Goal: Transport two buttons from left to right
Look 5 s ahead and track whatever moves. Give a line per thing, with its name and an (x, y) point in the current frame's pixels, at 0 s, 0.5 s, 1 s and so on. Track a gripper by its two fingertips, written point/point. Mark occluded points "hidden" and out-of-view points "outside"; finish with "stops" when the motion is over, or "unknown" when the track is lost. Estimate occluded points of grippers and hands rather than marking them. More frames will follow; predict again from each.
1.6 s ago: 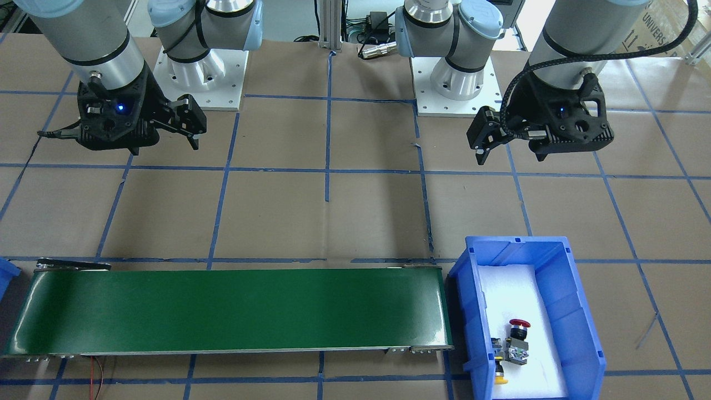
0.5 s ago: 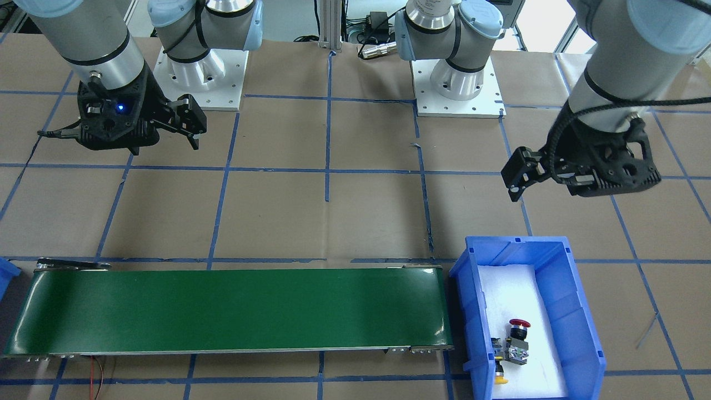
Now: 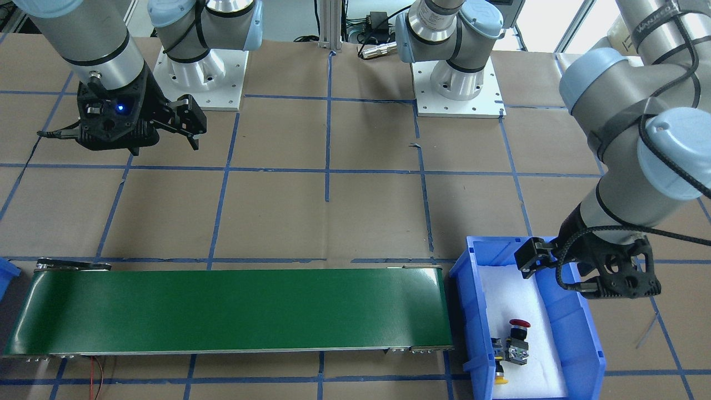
robot's left gripper: (577, 270)/(525, 272) (572, 321)/(521, 320) (564, 336)/(514, 329) (558, 335)/(509, 326) (550, 337)/(503, 329) (548, 339)/(502, 331) (545, 340)/(500, 333) (543, 341)/(500, 333) (545, 343)/(501, 335) stops
robot's right gripper: (194, 148)/(140, 153) (188, 152)/(131, 157) (180, 158)/(121, 163) stops

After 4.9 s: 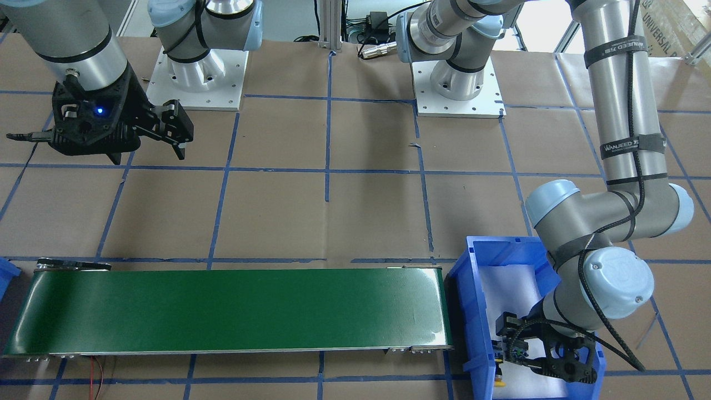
red-capped push button: (518, 341) (518, 341) (519, 340) (535, 329) (546, 313) (533, 281) (467, 290) (416, 301) (403, 300) (389, 298) (378, 298)
robot's left gripper: (547, 344)/(505, 337) (542, 342)/(504, 335) (540, 341)/(504, 335) (541, 339)/(520, 335) (560, 307)/(537, 303) (550, 271)/(525, 268) (474, 282)/(451, 282) (416, 293)/(395, 293) (410, 294)/(388, 294) (457, 302)/(406, 304) (549, 331)/(495, 330)

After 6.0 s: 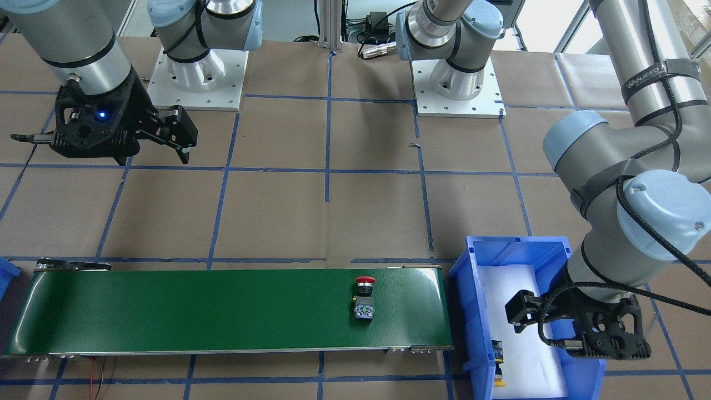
red-capped push button: (364, 298) (358, 298) (352, 298) (346, 299) (339, 299) (332, 299) (325, 299) (318, 299) (311, 299) (303, 299) (295, 299)
robot's left gripper: (572, 330)/(518, 328) (585, 325)/(528, 322) (580, 318)/(530, 331) (572, 307)/(535, 336) (566, 301)/(531, 329) (567, 298)/(547, 338) (552, 308)/(551, 357) (534, 320)/(541, 371) (527, 329)/(535, 381) (517, 328)/(524, 380) (513, 324)/(519, 375)
robot's right gripper: (185, 162)/(127, 164) (185, 163)/(128, 164) (187, 164)/(131, 165) (189, 166)/(134, 167) (188, 167)/(133, 168) (188, 167)/(133, 168) (189, 167)/(133, 168) (188, 167)/(133, 168) (189, 167)/(133, 168) (192, 184)/(137, 185) (212, 238)/(160, 241)

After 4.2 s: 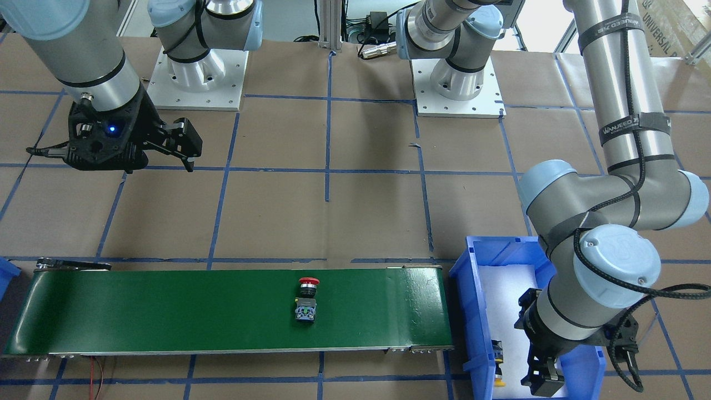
red-capped push button: (307, 299) (299, 299) (292, 300) (284, 300) (278, 300) (270, 300) (262, 300) hidden hidden hidden hidden
robot's left gripper: (521, 330)/(528, 382) (514, 327)/(521, 378) (515, 328)/(521, 379) (510, 333)/(516, 385) (502, 334)/(509, 384) (500, 340)/(507, 389) (497, 340)/(504, 390) (492, 339)/(498, 388) (488, 338)/(493, 387) (484, 343)/(488, 383) (489, 344)/(495, 384)
robot's right gripper: (190, 170)/(135, 172) (197, 208)/(144, 210) (237, 262)/(186, 265) (287, 295)/(238, 295) (297, 317)/(249, 316) (290, 326)/(248, 327) (269, 328)/(249, 329) (200, 332)/(180, 336) (57, 307)/(33, 313) outside outside

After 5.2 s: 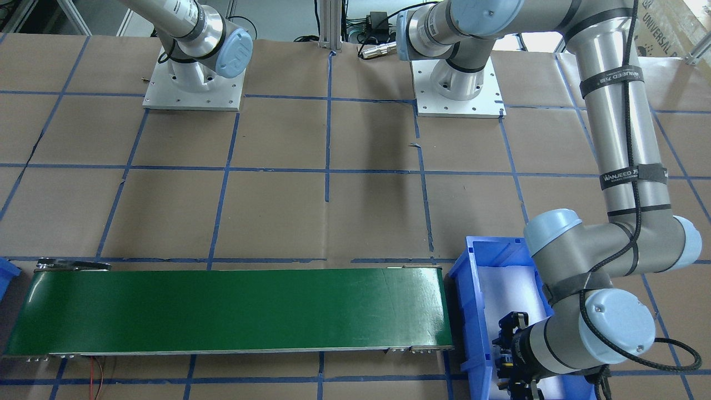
yellow-capped push button: (503, 362) (500, 338) (498, 314) (495, 296) hidden hidden hidden (362, 317) (358, 317) (352, 317) (344, 317)
robot's left gripper: (497, 345)/(503, 385) (510, 341)/(518, 383) (531, 294)/(545, 341) (465, 266)/(474, 311) (421, 289)/(424, 331) (383, 292)/(381, 331) (375, 291)/(371, 331) (377, 287)/(374, 335) (424, 299)/(424, 351) (519, 303)/(511, 354) (558, 291)/(530, 333)
robot's right gripper: outside outside outside outside outside outside outside outside outside outside (93, 332)/(44, 349)

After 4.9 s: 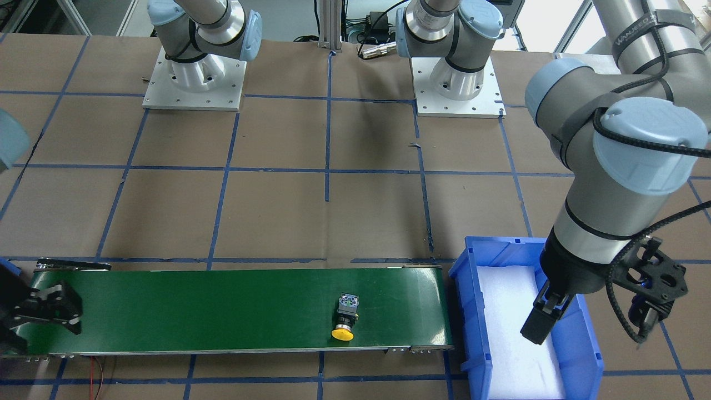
yellow-capped push button: (345, 317) (339, 317) (332, 317) (325, 317) (317, 317) (310, 317) (303, 318) (296, 318) (287, 319) (277, 321) (209, 330)
robot's left gripper: (555, 294)/(531, 338) (553, 231)/(519, 267) (533, 174)/(493, 198) (517, 133)/(474, 152) (495, 73)/(453, 93) (496, 94)/(453, 109) (503, 124)/(459, 136) (517, 129)/(469, 137) (527, 148)/(479, 155) (553, 213)/(504, 220) (554, 270)/(506, 273)
robot's right gripper: (77, 332)/(27, 350) (156, 324)/(111, 333) (171, 297)/(123, 305) (220, 285)/(166, 292) (278, 296)/(229, 300) (309, 303)/(262, 303) (314, 302)/(268, 300) (316, 304)/(271, 302) (311, 308)/(272, 307) (294, 313)/(274, 314) (234, 324)/(212, 327)

